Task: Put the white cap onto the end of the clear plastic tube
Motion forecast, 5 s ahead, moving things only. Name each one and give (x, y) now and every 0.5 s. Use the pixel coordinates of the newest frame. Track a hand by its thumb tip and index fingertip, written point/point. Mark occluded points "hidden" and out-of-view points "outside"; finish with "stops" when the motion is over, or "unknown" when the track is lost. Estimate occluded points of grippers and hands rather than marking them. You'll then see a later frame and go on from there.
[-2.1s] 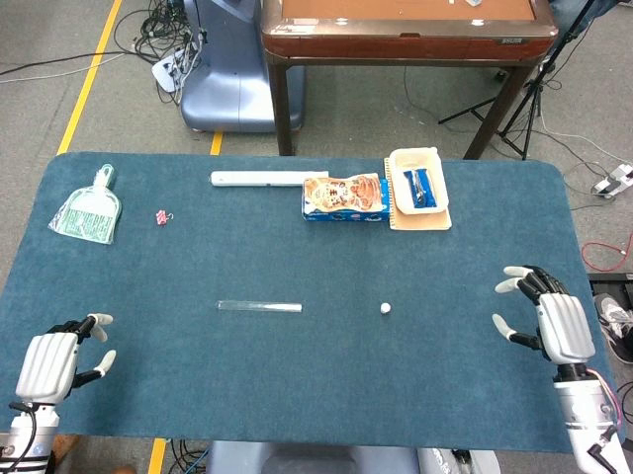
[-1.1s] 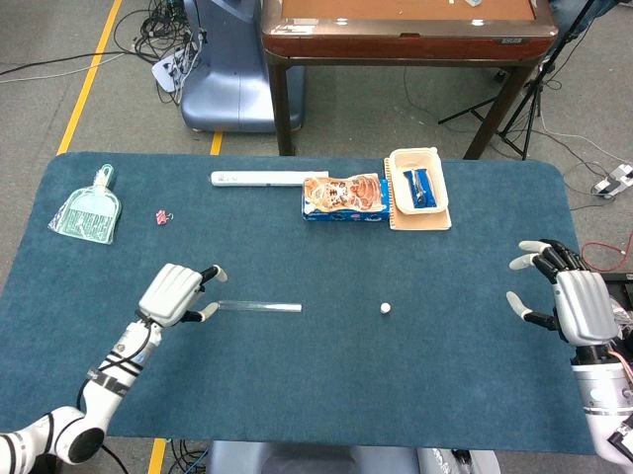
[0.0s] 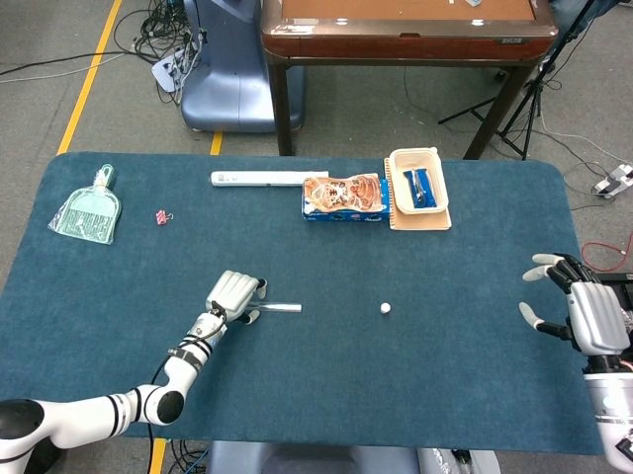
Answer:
clear plastic tube: (259, 306) (259, 306) (259, 306) (258, 306) (250, 309) (241, 315) (235, 322) (235, 324) (234, 325) (232, 324) (231, 318)
left hand: (257, 312)/(262, 297) (257, 313)/(260, 299) (256, 313)/(256, 302) (255, 311)/(255, 301) (249, 314)/(249, 304) (241, 321)/(240, 310) (235, 327)/(234, 316) (234, 329)/(234, 318) (234, 330)/(233, 319) (232, 330)/(232, 319) (231, 324)/(231, 313)
right hand: (521, 304)/(524, 278) (523, 305)/(526, 279) (524, 307)/(528, 281) (511, 308)/(512, 282) (466, 313)/(465, 291) (426, 316)/(422, 300) (408, 315)/(402, 301) (396, 315)/(389, 300) (388, 314)/(381, 300) (385, 313)/(380, 301) (381, 310)/(378, 300)

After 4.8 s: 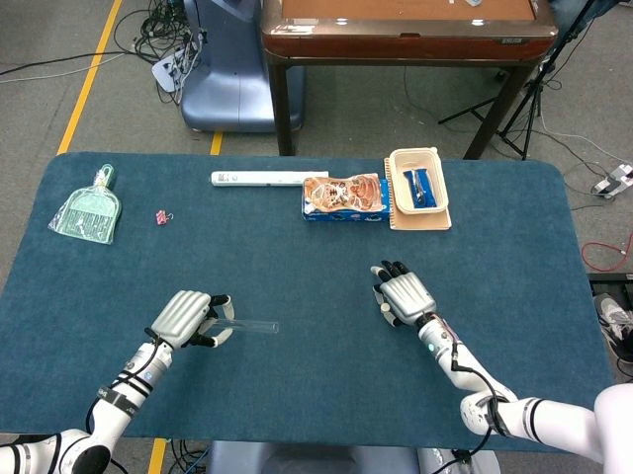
clear plastic tube: (230, 324) (231, 309) (257, 302) (269, 300) (277, 300) stops
small white cap: (386, 308) (374, 300) (352, 282) (343, 284) (334, 289) (329, 290) (326, 292) stops
left hand: (230, 330)/(230, 319) (231, 315)/(231, 304) (259, 309)/(259, 298) (272, 307)/(272, 296) (278, 307)/(278, 295) stops
right hand: (385, 312)/(382, 303) (375, 306)/(372, 295) (355, 289)/(352, 276) (346, 291)/(342, 278) (338, 295)/(334, 282) (333, 297)/(329, 284) (330, 299)/(326, 286) (328, 300)/(323, 287) (326, 300)/(323, 289) (325, 304)/(320, 289) (325, 317)/(305, 275)

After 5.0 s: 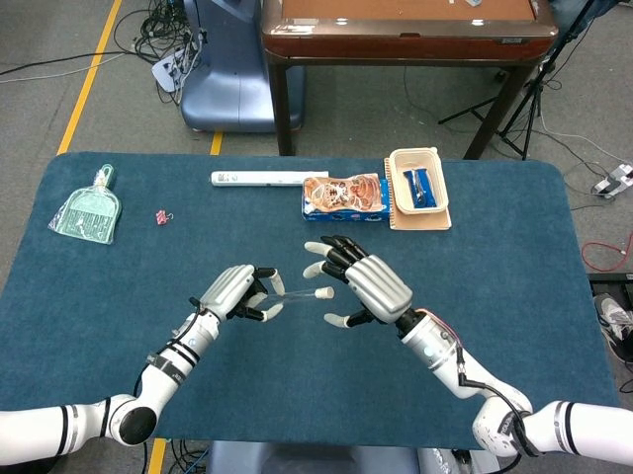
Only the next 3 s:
clear plastic tube: (276, 297) (260, 304) (253, 306) (253, 297) stops
small white cap: (324, 293) (307, 305) (296, 311) (294, 295) stops
left hand: (281, 305)/(281, 294) (260, 309)/(260, 298) (250, 311)/(250, 301) (242, 309)/(247, 286) (196, 302)/(198, 277) (135, 335)/(128, 327) (99, 355)/(85, 357)
right hand: (325, 317)/(305, 275) (354, 300)/(335, 249) (381, 294)/(365, 242) (398, 289)/(386, 238) (445, 288)/(440, 241) (472, 311)/(470, 270) (488, 325)/(488, 287)

